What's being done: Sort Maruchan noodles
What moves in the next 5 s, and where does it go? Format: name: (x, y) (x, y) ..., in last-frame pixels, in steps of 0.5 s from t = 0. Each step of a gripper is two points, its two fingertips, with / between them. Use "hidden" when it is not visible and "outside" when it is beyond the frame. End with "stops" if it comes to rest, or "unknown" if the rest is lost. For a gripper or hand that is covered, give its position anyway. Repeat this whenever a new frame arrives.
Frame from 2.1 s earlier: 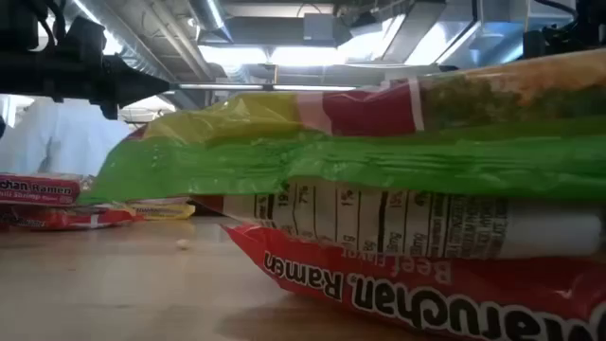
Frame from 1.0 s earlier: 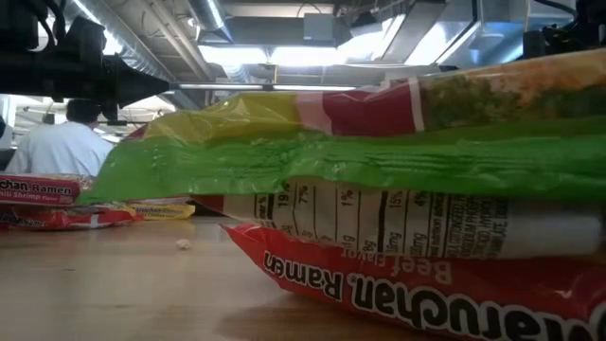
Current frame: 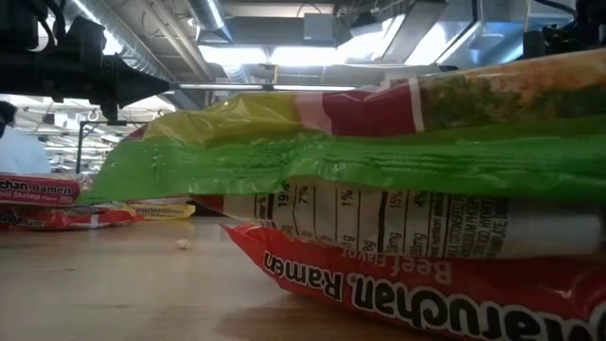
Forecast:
robot's left gripper: (169, 86)/(169, 86) (166, 57)/(166, 56) (181, 42)/(181, 42) (244, 34)/(244, 34) (271, 45)/(271, 44) (273, 45)/(273, 45) (272, 46)/(272, 46) (272, 46)/(272, 46) (272, 46)/(272, 46) (273, 71)/(277, 58) (280, 88)/(287, 73)
robot's right gripper: (465, 101)/(465, 101) (464, 97)/(464, 97) (464, 88)/(464, 88) (483, 84)/(482, 84) (493, 106)/(491, 112) (497, 188)/(503, 190) (519, 214)/(520, 209) (513, 208)/(513, 207) (454, 159)/(455, 159) (380, 101)/(381, 102) (354, 61)/(355, 62)

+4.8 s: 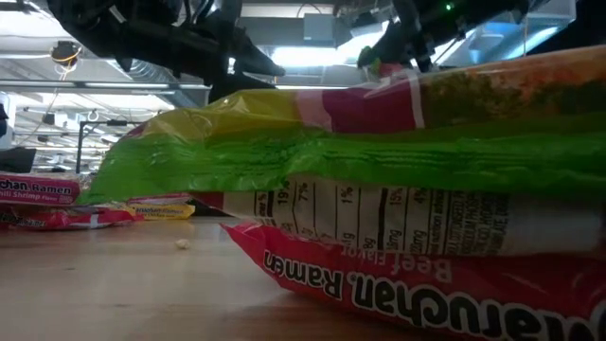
lime chili shrimp ramen packet: (400, 97) (379, 95) (369, 96) (366, 96) (366, 94) (360, 78) (359, 59) (360, 55) (358, 56) stops
robot's left gripper: (280, 89)/(286, 73) (296, 73)/(303, 55) (337, 79)/(353, 53) (344, 91)/(361, 66) (346, 87)/(355, 75) (341, 79)/(347, 70) (344, 60)/(345, 49) (342, 62)/(344, 51) (341, 66)/(343, 56) (317, 76)/(321, 61) (259, 103)/(255, 89)
robot's right gripper: (358, 66)/(360, 67) (342, 64)/(343, 66) (331, 60)/(333, 61) (329, 59)/(331, 61) (327, 55)/(328, 57) (358, 29)/(363, 39) (419, 13)/(405, 38) (369, 15)/(360, 39) (362, 55)/(353, 71) (357, 57)/(354, 62) (348, 69)/(347, 74)

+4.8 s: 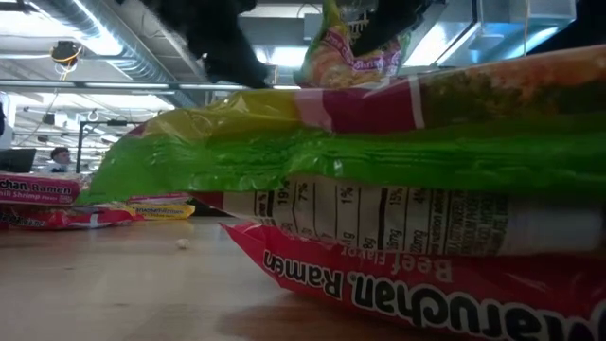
lime chili shrimp ramen packet: (388, 159) (388, 159) (388, 159) (388, 159) (388, 159) (388, 159) (388, 159) (388, 159) (388, 159) (425, 152) (516, 133)
red beef ramen packet: (454, 286) (454, 286) (454, 286) (454, 286) (454, 286) (454, 286) (454, 286) (454, 286) (454, 286) (461, 284) (478, 278)
robot's left gripper: (267, 90)/(266, 78) (262, 100)/(261, 83) (259, 107)/(258, 92) (259, 107)/(258, 92) (259, 107)/(258, 91) (265, 95)/(266, 76) (276, 71)/(273, 45) (279, 120)/(276, 83) (257, 117)/(254, 52) (247, 133)/(248, 65) (378, 157)/(404, 72)
robot's right gripper: (354, 56)/(352, 61) (341, 113)/(341, 117) (340, 159)/(340, 161) (341, 181)/(343, 182) (341, 165)/(346, 166) (372, 105)/(370, 113) (436, 50)/(418, 79) (503, 43)/(462, 91) (604, 26)/(543, 114) (604, 87)/(561, 189) (543, 83)/(517, 202)

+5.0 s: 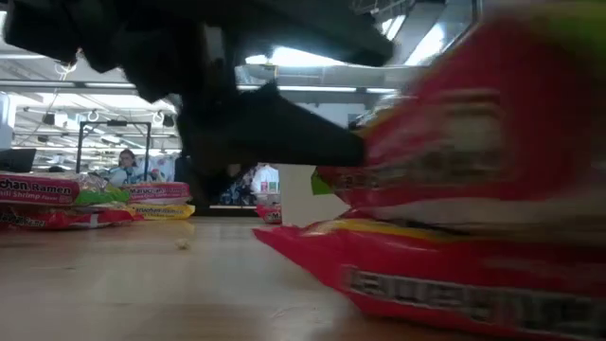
lime chili shrimp ramen packet: (516, 133) (516, 92) (516, 51) (504, 19) (441, 21) (409, 21) (371, 21) (336, 32) (337, 99) (336, 130) (332, 156)
red beef ramen packet: (478, 278) (476, 270) (475, 261) (473, 254) stops
robot's left gripper: (378, 157)/(404, 72) (416, 139)/(443, 78) (402, 81)/(422, 21) (379, 13)/outside (393, 42)/outside (404, 46)/outside (384, 19)/outside (329, 38)/(329, 25) (337, 91)/(337, 88) (335, 153)/(334, 154) (339, 175)/(338, 178)
robot's right gripper: (543, 83)/(517, 202) (480, 73)/(465, 175) (481, 80)/(470, 119) outside/(464, 3) outside/(430, 9) outside/(406, 18) outside outside outside outside outside

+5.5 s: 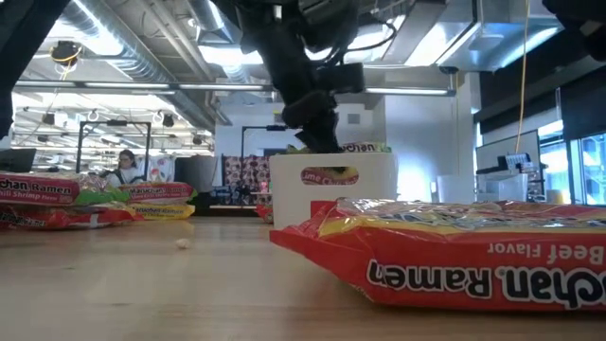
lime chili shrimp ramen packet: (155, 193) (155, 193) (155, 193) (155, 193) (155, 193) (155, 193) (154, 194) (153, 194) (157, 192) (171, 196) (190, 207)
robot's left gripper: (343, 168)/(344, 170) (363, 122)/(367, 121) (324, 91)/(328, 85) (236, 110)/(243, 105) (212, 151)/(220, 154) (173, 172)/(181, 179) (157, 184)/(163, 193) (164, 191)/(167, 196) (171, 192)/(171, 192) (189, 181)/(189, 181) (212, 183)/(213, 182)
robot's right gripper: outside outside/(564, 3) (531, 99)/(493, 119) (505, 162)/(481, 160) (468, 184)/(460, 176) (469, 209)/(465, 197) (467, 210)/(462, 197) (468, 211)/(461, 198) (463, 205)/(456, 195) (463, 205)/(457, 196) (467, 208)/(459, 199)

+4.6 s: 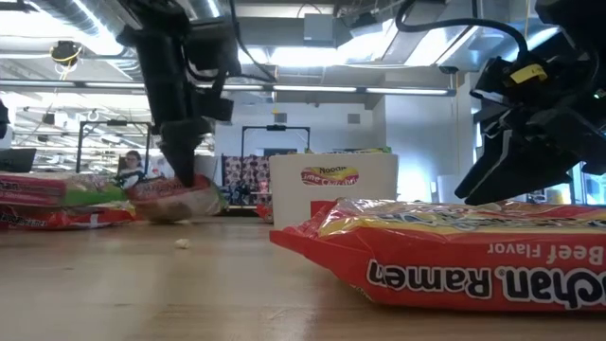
lime chili shrimp ramen packet: (175, 199) (194, 209) (198, 211) (198, 211) (196, 206) (194, 201) (189, 197) (188, 167) (231, 102) (307, 63) (312, 60)
robot's left gripper: (191, 186)/(191, 186) (214, 181)/(216, 179) (192, 185)/(199, 183) (193, 207)/(203, 195) (196, 223)/(206, 207) (203, 221)/(204, 218) (214, 193)/(214, 193) (201, 139)/(201, 139) (241, 24)/(241, 24) (295, 18)/(295, 18) outside
robot's right gripper: (463, 205)/(456, 195) (467, 208)/(459, 199) (474, 213)/(463, 204) (470, 210)/(460, 201) (463, 203)/(454, 195) (462, 203)/(453, 194) (462, 199)/(454, 195) (457, 148)/(446, 173) (446, 18)/(424, 88) (378, 6)/(375, 74) (348, 15)/(357, 74)

